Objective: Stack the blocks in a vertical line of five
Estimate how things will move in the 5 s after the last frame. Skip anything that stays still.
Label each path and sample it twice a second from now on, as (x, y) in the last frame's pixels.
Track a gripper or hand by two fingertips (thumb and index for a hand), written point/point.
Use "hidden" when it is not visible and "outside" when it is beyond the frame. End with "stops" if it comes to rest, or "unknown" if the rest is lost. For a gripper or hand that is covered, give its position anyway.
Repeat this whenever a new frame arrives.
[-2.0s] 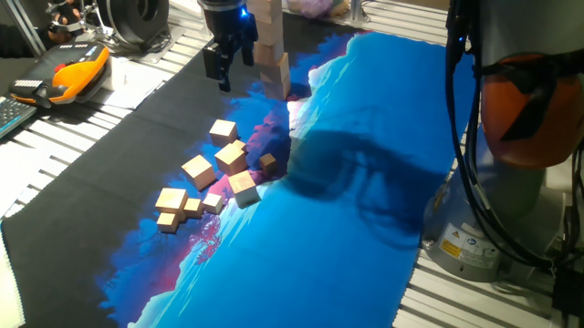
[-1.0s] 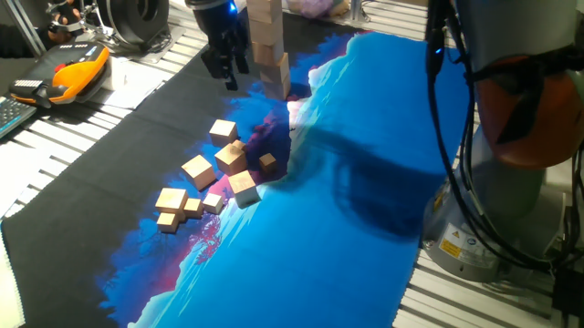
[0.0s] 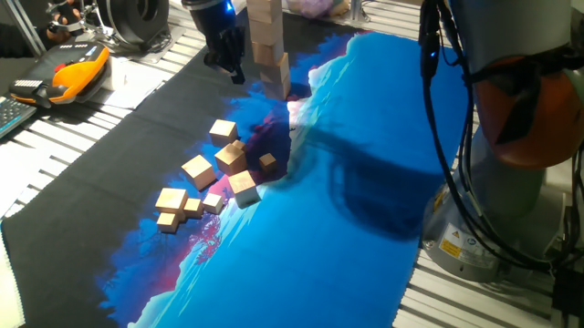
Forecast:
gripper: (240, 81)/(240, 81) (240, 81)/(240, 81) (239, 82)/(239, 82) (239, 82)/(239, 82) (238, 83)/(240, 81) (218, 94)/(228, 83) (209, 108)/(218, 95) (207, 123)/(217, 107) (208, 132)/(219, 112) (213, 136)/(223, 116) (217, 137)/(224, 122)

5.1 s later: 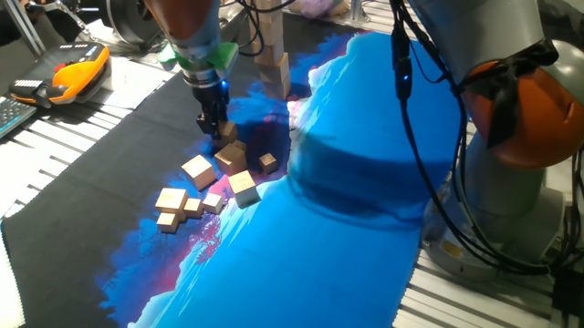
wooden cube: (224, 134) (232, 122) (239, 109) (255, 103) (273, 105) (288, 111) (291, 116) (292, 124) stops
gripper: (217, 136)/(224, 123) (216, 129)/(222, 115) (226, 114)/(232, 101) (252, 102)/(258, 88) (265, 101)/(272, 88) (284, 112)/(289, 99) (285, 119)/(290, 106) (287, 125)/(292, 113) stops

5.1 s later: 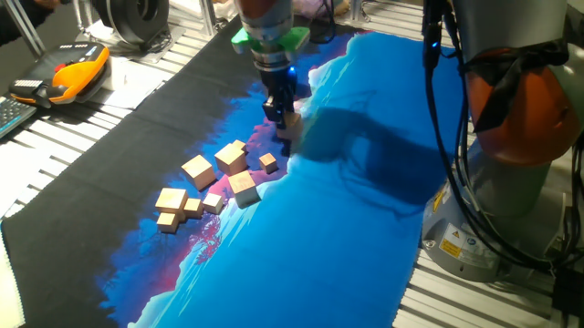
wooden cube: (289, 127) (294, 126) (304, 123) (311, 130) (314, 134) stops
gripper: (282, 127)/(290, 114) (282, 126)/(291, 114) (295, 123)/(304, 111) (304, 131)/(312, 119) (308, 135)/(316, 123) (307, 137)/(316, 124) (304, 135)/(314, 122) (297, 130)/(310, 113) (279, 132)/(297, 115) (265, 148)/(280, 135) (269, 147)/(275, 140)

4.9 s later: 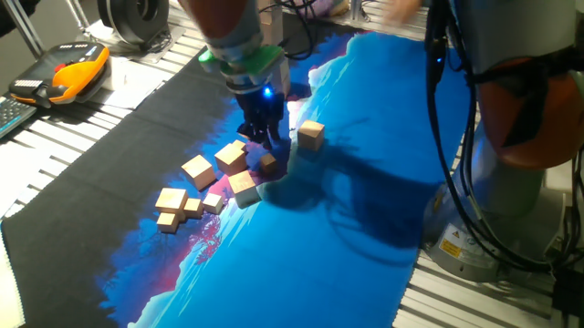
wooden cube: (311, 136) (311, 136) (308, 136) (313, 141) (295, 130) stops
wooden cube: (243, 189) (243, 189) (243, 189) (243, 189) (243, 189) (243, 189) (243, 190) (246, 186) (265, 159) (277, 145) (279, 137)
human hand: (383, 18)/(389, 26) (322, 95)/(345, 113) (290, 110)/(308, 138) (303, 126)/(318, 148) (300, 118)/(305, 143) (373, 65)/(374, 80) (406, 7)/(411, 11) outside outside outside outside
gripper: (268, 147)/(276, 139) (267, 143)/(267, 143) (243, 161)/(254, 151) (226, 184)/(250, 166) (228, 189)/(253, 171) (231, 192)/(256, 175) (228, 193)/(254, 177) (234, 186)/(252, 174) (249, 165)/(266, 152) (264, 144)/(279, 130) (272, 131)/(286, 118)

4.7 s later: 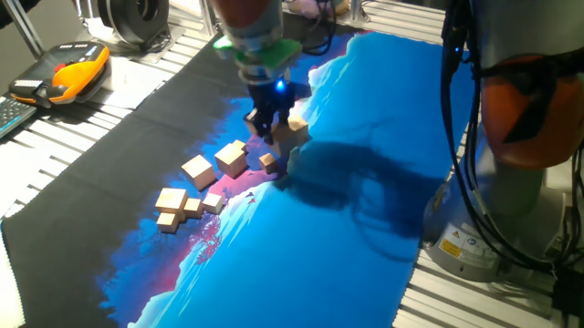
wooden cube: (295, 130) (295, 130) (295, 131) (295, 132) (294, 135) (292, 138) (286, 139) (267, 131) (270, 132) (278, 134) (278, 133)
wooden cube: (282, 139) (277, 136) (278, 129) (287, 118) (290, 117) (291, 119) (291, 120) (287, 118) (280, 117) stops
human hand: outside outside (373, 24)/(379, 32) (337, 65)/(349, 76) (319, 87)/(333, 105) (307, 106)/(320, 130) (293, 119)/(305, 148) (280, 114)/(287, 141) (282, 106)/(293, 140) stops
gripper: (270, 140)/(284, 127) (264, 133)/(279, 121) (262, 134)/(279, 122) (275, 118)/(290, 107) (285, 110)/(299, 99) (287, 110)/(301, 100) (276, 120)/(291, 109) (276, 119)/(291, 108) (266, 117)/(281, 107) stops

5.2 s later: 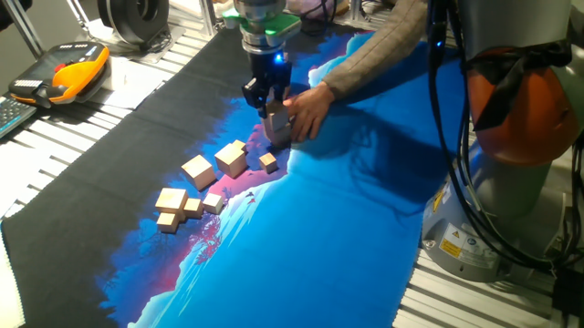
human hand: (284, 104)/(292, 139) (289, 98)/(297, 132) (314, 67)/(322, 90) (339, 36)/(346, 48) (375, 17)/(379, 24) (402, 20)/(403, 28) outside outside (407, 28)/(409, 36) (405, 30)/(408, 37) (402, 32)/(408, 37)
gripper: (264, 115)/(278, 105) (265, 115)/(279, 105) (265, 116)/(279, 105) (265, 117)/(279, 107) (265, 118)/(279, 107) (265, 118)/(279, 107) (262, 118)/(282, 103) (262, 112)/(283, 97) (262, 111)/(284, 96) (264, 127)/(277, 120) (275, 124)/(276, 123)

